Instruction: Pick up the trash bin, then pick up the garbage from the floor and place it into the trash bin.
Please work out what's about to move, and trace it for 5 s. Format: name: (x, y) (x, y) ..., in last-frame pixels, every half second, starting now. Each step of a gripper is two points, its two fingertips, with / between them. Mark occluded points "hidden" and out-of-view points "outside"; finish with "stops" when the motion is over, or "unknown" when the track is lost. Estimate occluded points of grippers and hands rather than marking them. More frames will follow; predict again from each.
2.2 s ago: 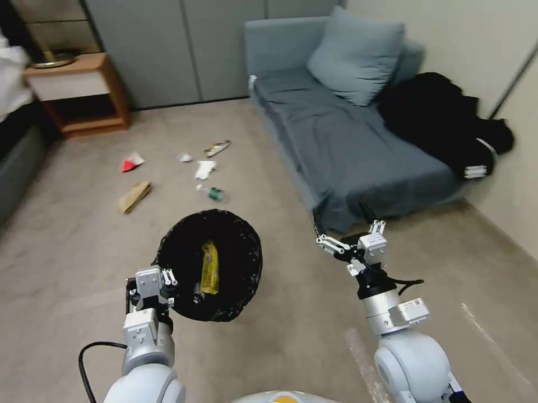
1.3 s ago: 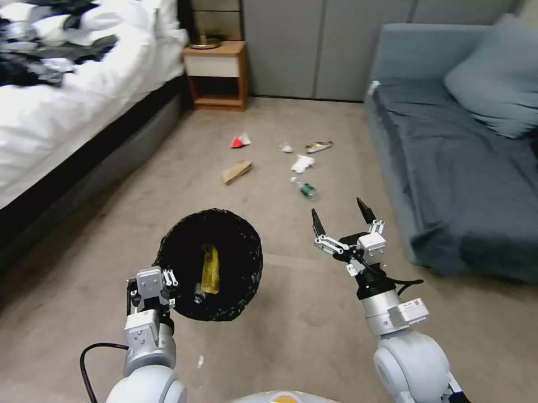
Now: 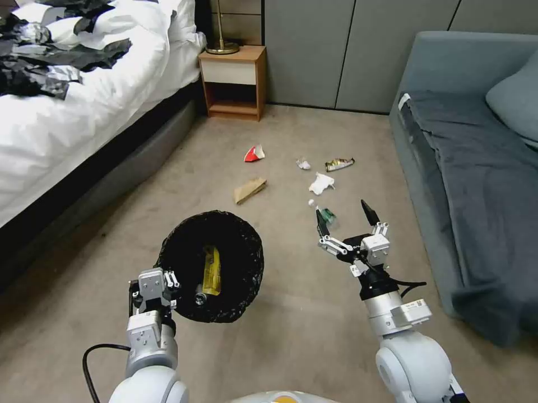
plastic bottle with green label: (325, 216) (333, 247) (340, 278) (345, 297) (345, 296) (345, 296) (345, 296) (345, 296) (345, 296) (347, 295) (347, 287)
large white tissue: (321, 183) (327, 206) (333, 229) (337, 243) stops
gold snack wrapper: (340, 165) (346, 183) (353, 202) (357, 213) stops
robot's right gripper: (362, 202)/(318, 212) (362, 202)/(319, 212) (358, 202)/(314, 213) (358, 199)/(315, 211) (359, 208)/(321, 217) (359, 238)/(328, 244) (358, 252)/(329, 256) (352, 272)/(326, 280) (352, 286)/(327, 295) (351, 287)/(334, 293) (345, 284)/(338, 286)

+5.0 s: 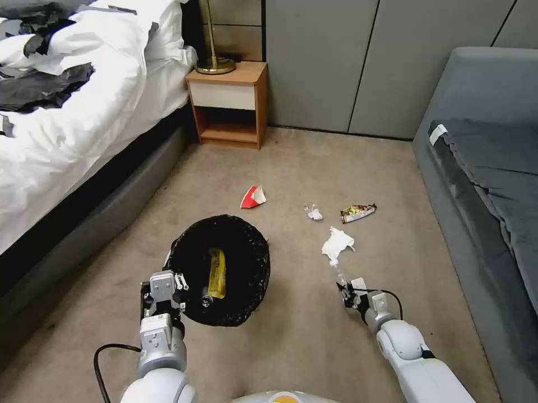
black-lined trash bin: (218, 270) (228, 276) (238, 282) (237, 279) (235, 276) (234, 277) (232, 274) (228, 269) stops
plastic bottle with green label: (347, 287) (289, 269) (231, 251) (225, 255) (229, 262) hidden hidden hidden hidden hidden hidden
large white tissue: (337, 243) (337, 243) (337, 243) (337, 243) (337, 243) (337, 243) (337, 243) (337, 243) (337, 243) (338, 254) (341, 271)
gold snack wrapper: (358, 213) (358, 213) (358, 213) (358, 213) (358, 213) (358, 213) (358, 213) (358, 213) (358, 213) (359, 221) (363, 234)
robot's left gripper: (169, 260)/(171, 260) (184, 265)/(185, 265) (193, 268)/(195, 268) (189, 265)/(190, 265) (185, 262)/(186, 262) (186, 262)/(187, 262) (182, 260)/(184, 260) (180, 256)/(181, 256) stops
robot's right gripper: (345, 284)/(338, 286) (293, 210)/(285, 214) (218, 235)/(210, 243) (219, 254)/(211, 262) (237, 246)/(213, 271) (244, 224)/(212, 255) (321, 182)/(275, 203) (365, 209)/(320, 220) (373, 218)/(329, 224) (381, 212)/(336, 219) (380, 212)/(335, 218)

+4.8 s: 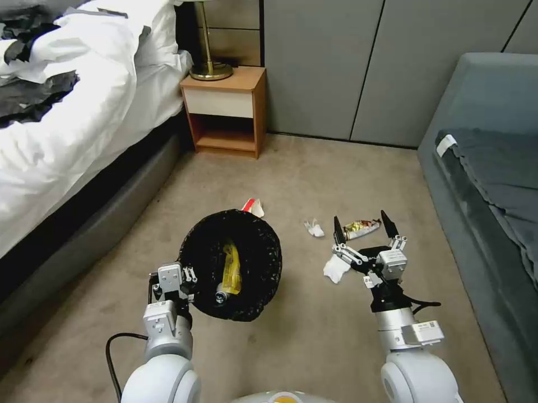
black-lined trash bin: (230, 265) (230, 267) (228, 271) (226, 275) (225, 278) (224, 278) (222, 277) (222, 279) (225, 279) (228, 279) (234, 280)
large white tissue: (340, 264) (342, 277) (342, 277) (342, 277) (342, 277) (342, 277) (342, 277) (343, 278) (346, 267) (336, 259) (277, 260)
gold snack wrapper: (361, 228) (365, 239) stops
robot's left gripper: (182, 255)/(183, 254) (182, 256)/(183, 255) (180, 260)/(182, 260) (177, 266)/(178, 265) (178, 266)/(179, 266) (174, 266)/(175, 266) (173, 267)/(174, 267) (172, 269)/(174, 268) (174, 268)/(175, 268) (178, 268)/(180, 267) (191, 267)/(192, 267)
robot's right gripper: (381, 213)/(336, 219) (380, 211)/(335, 218) (375, 209)/(335, 214) (358, 262)/(327, 266) (365, 274)/(337, 277) (368, 274)/(341, 276) (366, 279)/(345, 281) (356, 276)/(345, 277) (352, 277)/(352, 277) (347, 242)/(347, 242) (263, 206)/(262, 206)

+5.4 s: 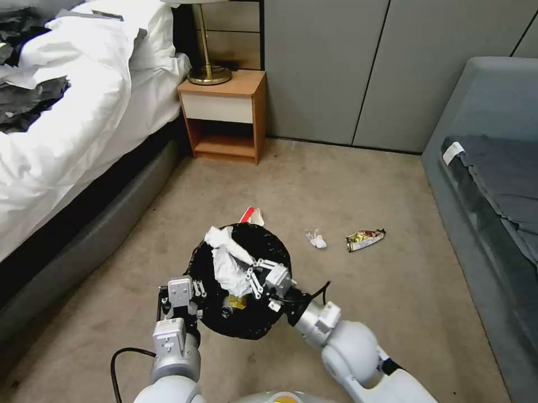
large white tissue: (230, 260) (241, 271) (233, 280) (219, 284) (216, 279) stops
gold snack wrapper: (365, 239) (365, 239) (365, 239) (365, 239) (365, 239) (365, 239) (365, 239) (366, 242) (367, 250) (369, 256) (370, 263)
robot's right gripper: (233, 249)/(233, 249) (248, 262)/(244, 267) (254, 259)/(235, 277) (262, 240)/(229, 270) (311, 196)/(266, 220) (400, 219)/(350, 222) (424, 236)/(375, 237) (421, 234)/(373, 236) (422, 232)/(374, 234) (420, 230)/(372, 232) (420, 215)/(372, 217)

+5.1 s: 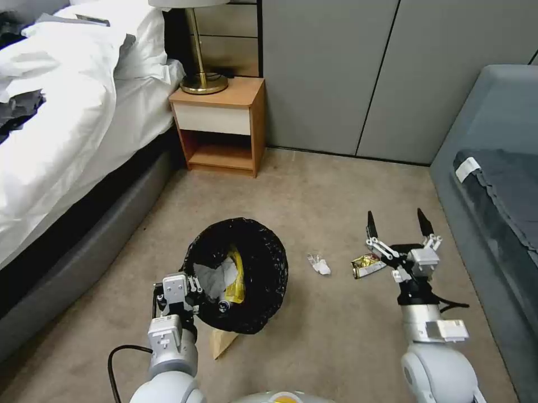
black-lined trash bin: (235, 276) (233, 276) (231, 282) (228, 285) (227, 287) (226, 289) (226, 290) (227, 290) (229, 292) (235, 294) (238, 293)
large white tissue: (215, 277) (213, 279) (211, 284) (209, 288) (208, 290) (207, 290) (207, 291) (207, 292) (208, 294) (213, 294) (216, 293)
gold snack wrapper: (371, 264) (371, 264) (371, 264) (371, 264) (371, 264) (371, 264) (374, 258) (378, 254) (379, 236) (329, 184) (252, 205)
robot's left gripper: (186, 262)/(187, 262) (184, 263)/(185, 263) (180, 271)/(182, 270) (179, 273)/(180, 272) (178, 273)/(179, 273) (176, 276)/(178, 276) (177, 277)/(178, 277) (177, 277)/(179, 277) (178, 278)/(179, 277) (185, 280)/(186, 279) (192, 278)/(193, 278)
robot's right gripper: (418, 210)/(370, 213) (399, 185)/(360, 180) (372, 223)/(342, 220) (386, 256)/(357, 253) (388, 265)/(360, 260) (382, 267)/(355, 260) (380, 268)/(360, 263) (370, 262)/(366, 261) (369, 253)/(369, 253) (325, 165)/(325, 165) (212, 237)/(212, 237)

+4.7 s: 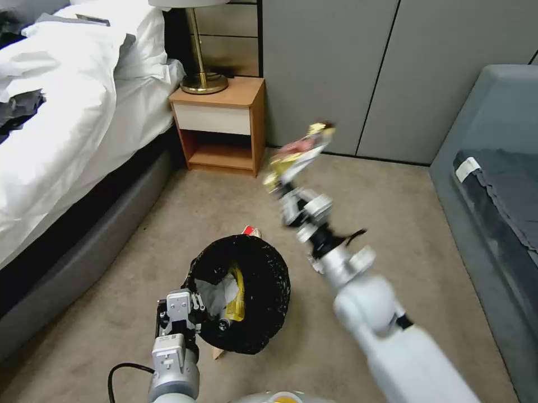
black-lined trash bin: (238, 294) (238, 292) (236, 289) (234, 286) (234, 285) (235, 285) (232, 284) stops
large white tissue: (216, 294) (216, 292) (214, 290) (213, 287) (214, 285) (216, 286) (213, 285) (210, 283) stops
gold snack wrapper: (297, 156) (222, 237) (230, 250) (239, 264) (260, 283) (261, 284) (259, 282) stops
robot's left gripper: (189, 278)/(190, 278) (189, 276)/(190, 276) (186, 272)/(187, 272) (184, 271)/(185, 271) (185, 270)/(186, 270) (187, 271)/(188, 271) (183, 271)/(185, 270) (180, 268)/(181, 268) (178, 267)/(180, 267) (179, 268)/(181, 268) (180, 271)/(182, 271)
robot's right gripper: (267, 178)/(267, 178) (210, 259)/(210, 259) (241, 271)/(241, 271) (247, 267)/(239, 276) (264, 252)/(239, 279) (279, 216)/(240, 249) (382, 182)/(330, 192) (395, 204)/(346, 210) (348, 211)/(313, 217) (325, 254)/(299, 264) (331, 263)/(306, 270)

